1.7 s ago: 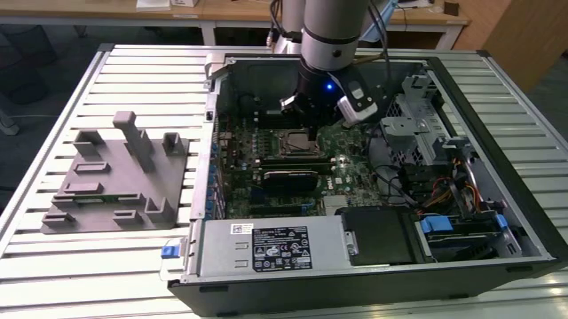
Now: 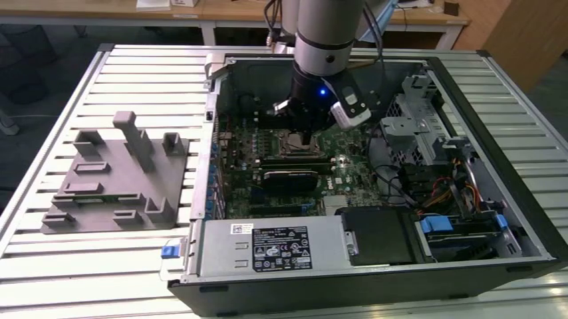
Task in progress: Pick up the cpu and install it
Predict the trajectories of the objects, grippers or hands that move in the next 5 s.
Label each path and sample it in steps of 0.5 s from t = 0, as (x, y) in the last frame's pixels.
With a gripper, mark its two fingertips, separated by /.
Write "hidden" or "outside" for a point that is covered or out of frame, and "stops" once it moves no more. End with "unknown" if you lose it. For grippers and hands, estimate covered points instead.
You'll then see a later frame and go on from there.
gripper: (304, 146)/(304, 146) (303, 147)/(302, 147) (302, 148)/(302, 148) (302, 148)/(302, 148) (301, 149)/(301, 149) (299, 150)/(299, 150) (296, 151)/(296, 151) (294, 153)/(294, 153) (292, 155)/(292, 155) stops

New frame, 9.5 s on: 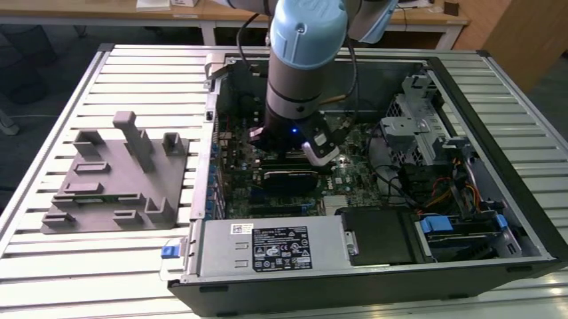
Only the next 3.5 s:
gripper: (280, 159)/(280, 159) (279, 158)/(279, 158) (277, 157)/(277, 157) (277, 157)/(277, 157) (278, 153)/(277, 153) (278, 150)/(277, 150) stops

